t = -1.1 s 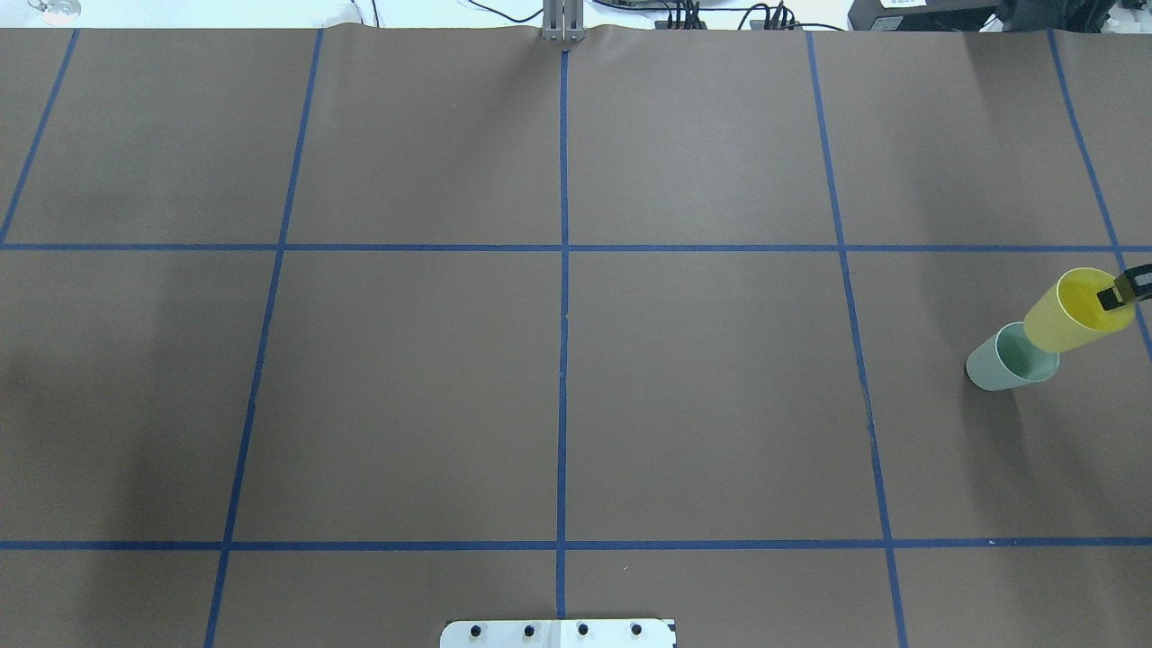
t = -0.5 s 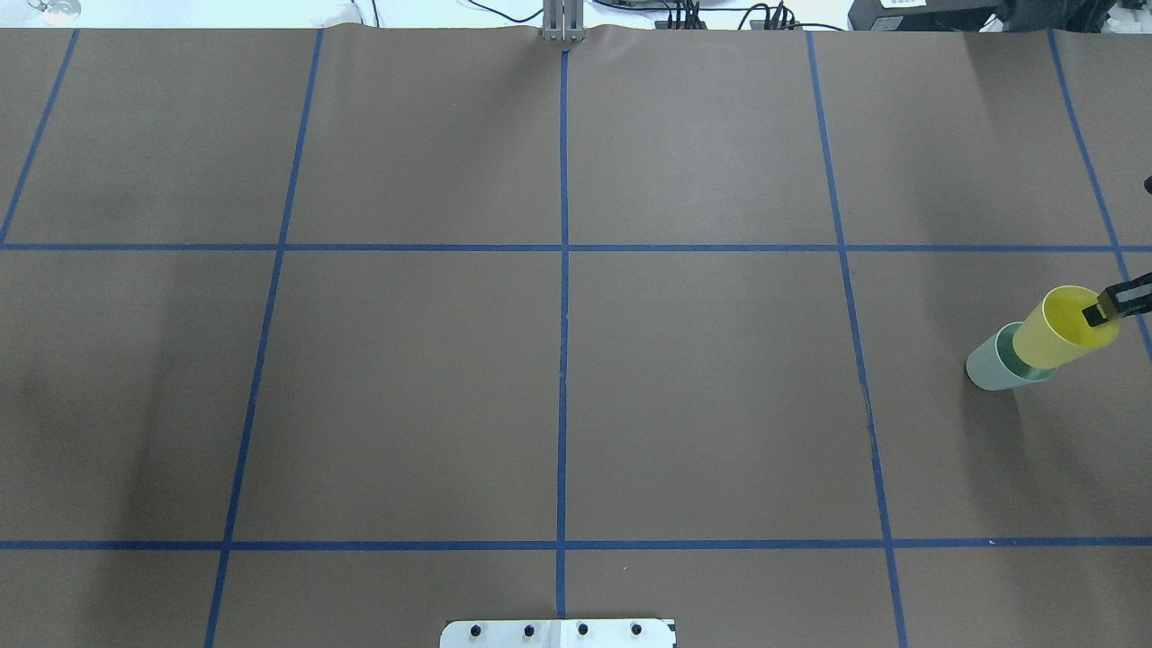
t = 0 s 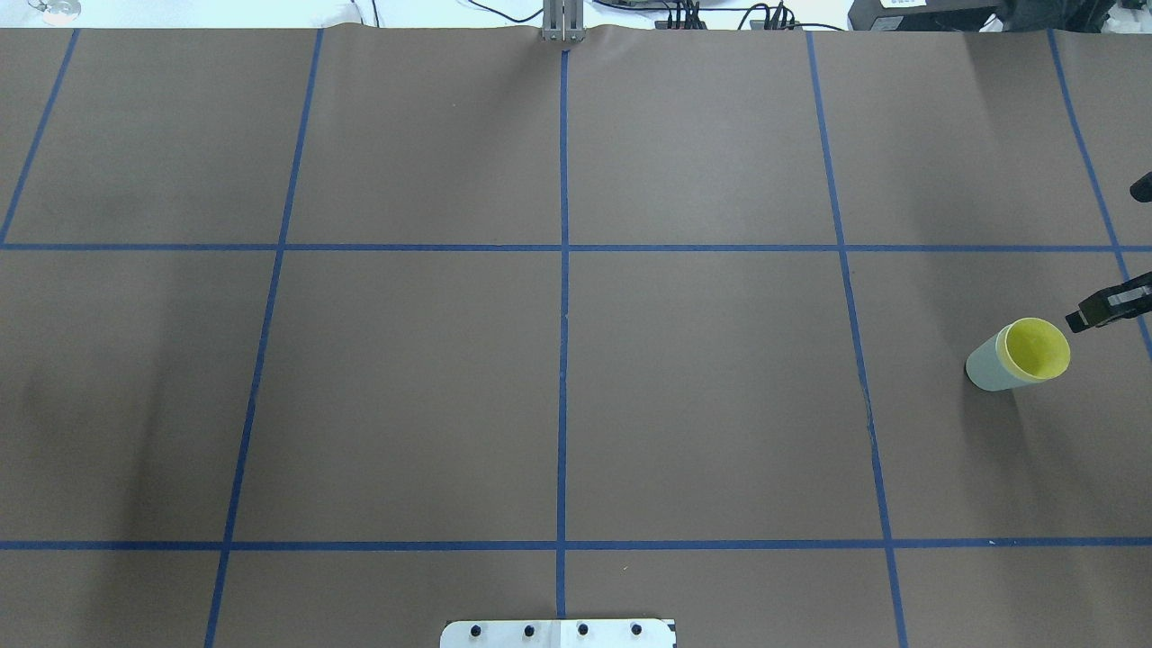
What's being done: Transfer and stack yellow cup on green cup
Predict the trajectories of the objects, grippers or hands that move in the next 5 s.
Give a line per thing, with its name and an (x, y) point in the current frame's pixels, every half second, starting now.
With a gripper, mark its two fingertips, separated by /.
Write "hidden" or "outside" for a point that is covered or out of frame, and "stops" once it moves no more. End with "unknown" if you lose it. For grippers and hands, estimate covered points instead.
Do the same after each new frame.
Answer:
robot's right gripper: (1073, 324)/(1087, 320) (1059, 310)/(1118, 295) (1133, 269)/outside outside outside outside stops

